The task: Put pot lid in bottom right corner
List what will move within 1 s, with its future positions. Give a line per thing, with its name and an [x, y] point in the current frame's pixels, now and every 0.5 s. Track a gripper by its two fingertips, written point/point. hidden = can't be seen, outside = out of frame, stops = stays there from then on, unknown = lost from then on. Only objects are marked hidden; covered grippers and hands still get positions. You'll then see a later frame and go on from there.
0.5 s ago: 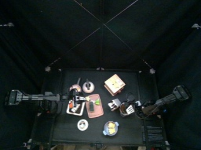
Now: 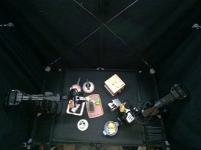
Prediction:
black pot lid: [123, 118] [126, 125] [124, 128]
robot's right gripper: [123, 118]/[125, 115] [126, 125]/[128, 122] [125, 125]/[128, 121]

